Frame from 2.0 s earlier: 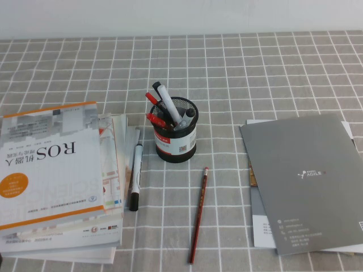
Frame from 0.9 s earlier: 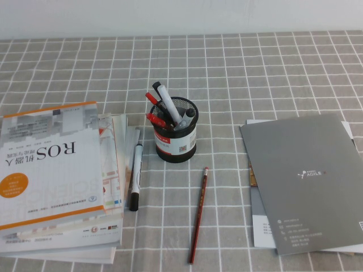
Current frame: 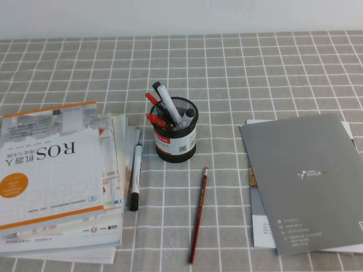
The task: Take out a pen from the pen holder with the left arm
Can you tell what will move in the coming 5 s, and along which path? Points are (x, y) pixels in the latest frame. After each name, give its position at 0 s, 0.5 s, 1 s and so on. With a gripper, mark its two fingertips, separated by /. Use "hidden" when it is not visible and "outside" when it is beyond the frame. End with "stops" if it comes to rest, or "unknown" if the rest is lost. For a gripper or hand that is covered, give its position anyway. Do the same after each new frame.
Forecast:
black robot gripper: outside (5, 146)/(11, 155) (56, 135)/(62, 143) (66, 126)/(73, 132) (82, 120)/(95, 127) (98, 113)/(120, 122) (115, 107)/(145, 117) (126, 115)/(155, 125) (136, 106)/(164, 114) (149, 107)/(167, 113) (154, 108)/(165, 113)

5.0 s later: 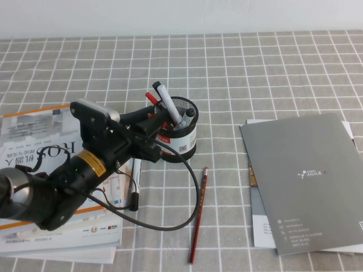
red gel pen: (167, 129) (167, 122) (163, 100) (155, 76) (153, 78) (122, 60) (113, 156) (114, 181) (120, 175) (124, 169) (124, 165)
black pen with red end: (168, 116) (168, 118) (169, 129) stops
black robot gripper: (154, 108)/(165, 113) (154, 102)/(165, 107) (148, 77)/(159, 83) (140, 48)/(153, 56) (136, 36)/(150, 45) (109, 23)/(120, 29) (111, 119)/(122, 122) (113, 140)/(124, 143) (121, 135)/(132, 139) (124, 135)/(134, 140) (124, 134)/(135, 138)

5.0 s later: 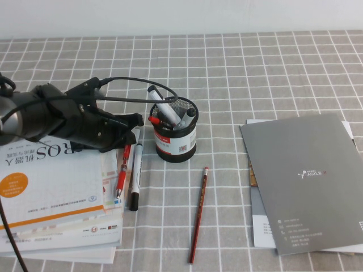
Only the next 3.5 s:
red gel pen: (124, 165) (134, 176) stops
slim white marker with black cap: (137, 177) (142, 177) stops
black robot gripper: (124, 134)/(135, 138) (124, 130)/(140, 136) (118, 100)/(127, 116) (107, 120)/(124, 127) (69, 199)/(89, 207) (49, 242)/(67, 252) (9, 242)/(22, 245) outside

